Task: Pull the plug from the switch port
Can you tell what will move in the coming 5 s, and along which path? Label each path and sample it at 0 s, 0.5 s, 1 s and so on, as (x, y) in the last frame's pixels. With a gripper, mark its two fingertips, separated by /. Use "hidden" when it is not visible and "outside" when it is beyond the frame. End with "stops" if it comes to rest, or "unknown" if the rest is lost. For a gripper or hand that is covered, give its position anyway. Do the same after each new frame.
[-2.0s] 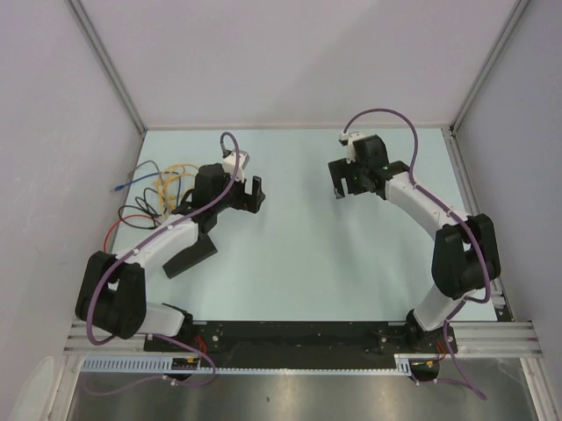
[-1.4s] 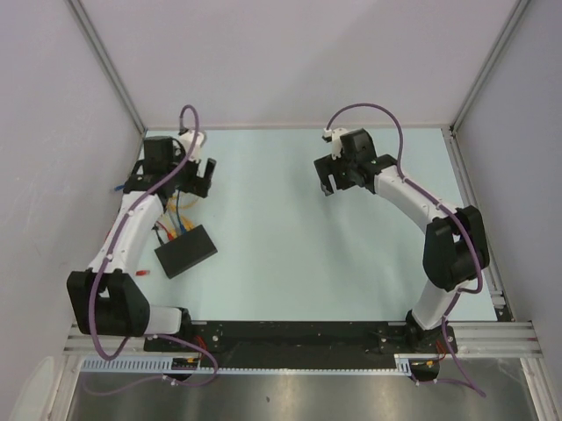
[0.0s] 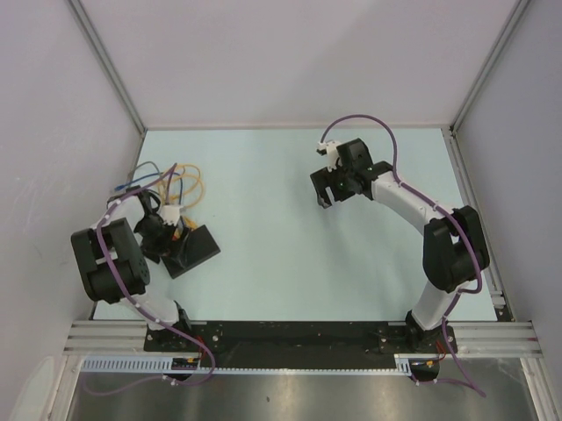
black network switch: (190, 251) (231, 233) (234, 227) (234, 227) (239, 228) (272, 224) (287, 217) stops
red cable: (133, 243) (166, 246) (176, 246) (176, 247) (178, 249) (222, 265) (250, 259) stops
black cable: (144, 213) (172, 215) (174, 216) (174, 216) (178, 218) (214, 237) (231, 240) stops
blue cable: (162, 192) (173, 186) (174, 185) (174, 185) (175, 186) (193, 197) (206, 201) stops
grey cable: (156, 186) (173, 183) (175, 182) (175, 183) (177, 186) (184, 209) (195, 212) stops
yellow cable: (184, 194) (193, 178) (195, 176) (195, 177) (197, 178) (217, 192) (227, 196) stops
yellow cable: (179, 189) (193, 176) (195, 176) (195, 177) (198, 179) (217, 190) (226, 194) stops
yellow cable: (170, 196) (186, 187) (188, 186) (188, 186) (190, 188) (212, 199) (225, 202) stops
robot's left gripper: (161, 262)/(185, 265) (216, 251)/(233, 262) (218, 238)/(218, 238) (209, 241)/(209, 241) (206, 237)/(206, 237) (250, 246)/(250, 246) (271, 199)/(280, 208) (261, 183)/(272, 185) (259, 190)/(268, 189) (261, 193)/(267, 193) (263, 202)/(268, 202)
robot's right gripper: (319, 202)/(340, 191) (322, 201)/(344, 190) (321, 201)/(321, 201) (300, 216)/(300, 216) (293, 205)/(293, 205) (306, 198)/(306, 198) (316, 191)/(316, 191) (289, 198)/(302, 188) (282, 212)/(282, 212) stops

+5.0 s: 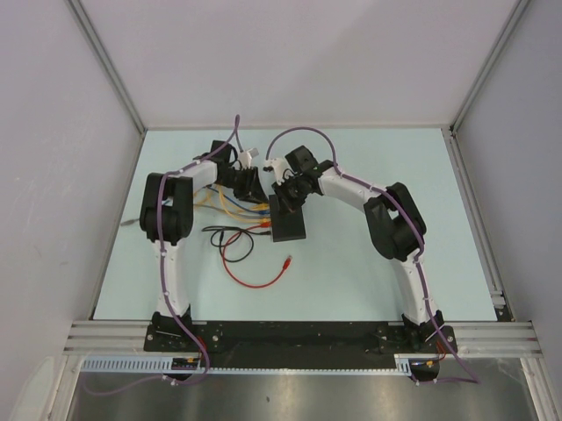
robot's left gripper: (263, 202)/(268, 202) (265, 203)/(267, 203) (267, 203)/(271, 201) (269, 203)/(271, 202) (269, 207)/(271, 206) (267, 210)/(269, 209) (265, 213)/(267, 212) (262, 216)/(263, 216) (264, 216)/(264, 216) (259, 193)/(259, 193) (252, 167)/(261, 171)

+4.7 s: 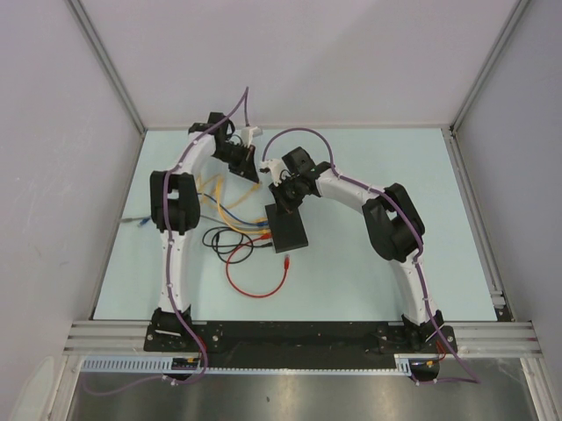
yellow cable: (220, 193) (220, 193) (220, 194) (203, 197) (169, 181) (167, 156) (189, 143) (193, 163) stops
robot's left gripper: (259, 181)/(259, 181) (221, 163)/(238, 167) (193, 187)/(213, 184) (197, 182)/(197, 182) (166, 187)/(166, 187) (140, 119)/(140, 119) (177, 124)/(177, 124) (176, 146)/(189, 139) (241, 130)/(252, 131) (256, 195)/(266, 194) (257, 210)/(264, 209)
robot's right gripper: (278, 214)/(278, 214) (278, 212)/(278, 212) (279, 211)/(279, 211) (280, 212)/(280, 212) (281, 211)/(281, 211) (281, 211)/(281, 211) (283, 212)/(283, 212) (285, 213)/(285, 213) (291, 212)/(291, 212) (293, 217)/(293, 217) (293, 219)/(293, 219)

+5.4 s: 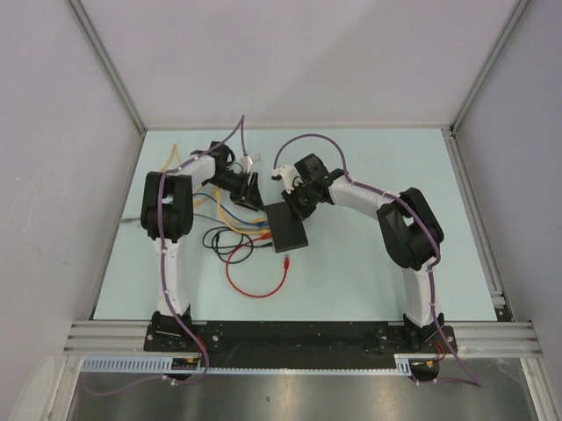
red cable: (255, 268) (255, 268) (255, 268) (255, 268) (255, 268) (255, 268) (251, 265) (248, 261) stops
black cable: (232, 244) (232, 244) (232, 244) (232, 244) (232, 244) (232, 244) (230, 239) (228, 234) stops
yellow cable: (223, 200) (223, 200) (223, 200) (223, 200) (223, 200) (223, 200) (221, 197) (219, 194) (218, 192) (218, 188) (218, 185)
robot's left gripper: (259, 210)/(265, 210) (262, 216)/(267, 215) (266, 219)/(269, 218) (265, 219)/(269, 218) (264, 220)/(265, 220) (264, 220)/(265, 220) (265, 216)/(265, 216) (261, 212)/(261, 212) (256, 210)/(258, 211) (258, 199)/(259, 199) (245, 149)/(256, 158)

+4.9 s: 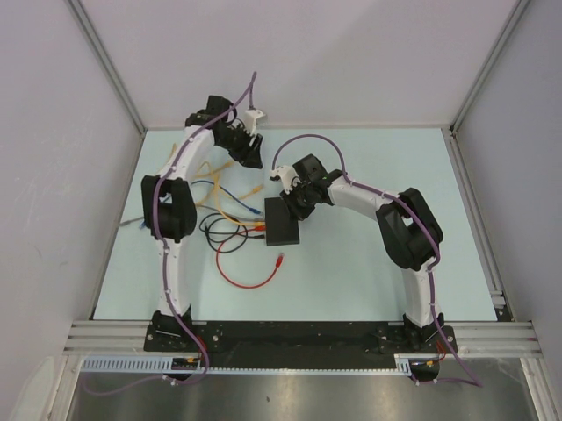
yellow cable: (218, 185) (218, 185) (218, 185) (216, 185) (206, 181) (181, 163) (181, 145) (190, 150) (195, 141) stops
robot's left gripper: (253, 159)/(261, 166) (183, 152)/(203, 154) (197, 173)/(213, 172) (203, 175)/(216, 174) (207, 175)/(207, 175) (176, 149)/(176, 149) (176, 119)/(176, 119) (172, 104)/(180, 104) (200, 121)/(211, 122) (197, 180)/(209, 176) (200, 182)/(215, 176)

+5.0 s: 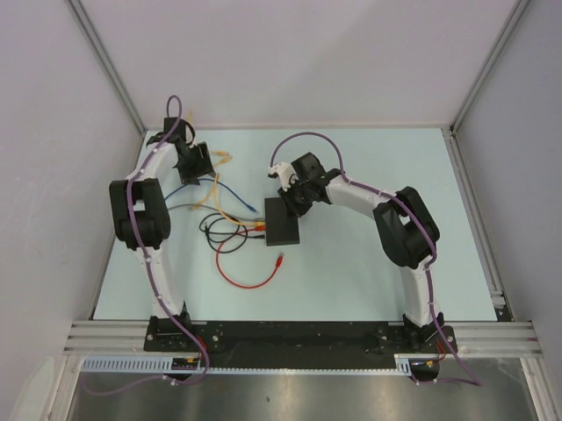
blue cable: (199, 196) (199, 197) (196, 198) (196, 197) (196, 197) (196, 198) (196, 198) (196, 198) (195, 199) (190, 181) (184, 164)
grey cable: (192, 212) (192, 212) (192, 212) (192, 212) (192, 212) (192, 212) (192, 212) (192, 212) (192, 212) (197, 205) (201, 198)
robot's left gripper: (200, 183)/(215, 177) (203, 181)/(216, 174) (209, 180)/(209, 180) (201, 176)/(213, 173) (206, 186)/(219, 177) (217, 178)/(221, 173) (208, 173)/(213, 162) (207, 187)/(212, 177) (214, 185)/(214, 185) (202, 164)/(202, 164) (185, 134)/(185, 134)

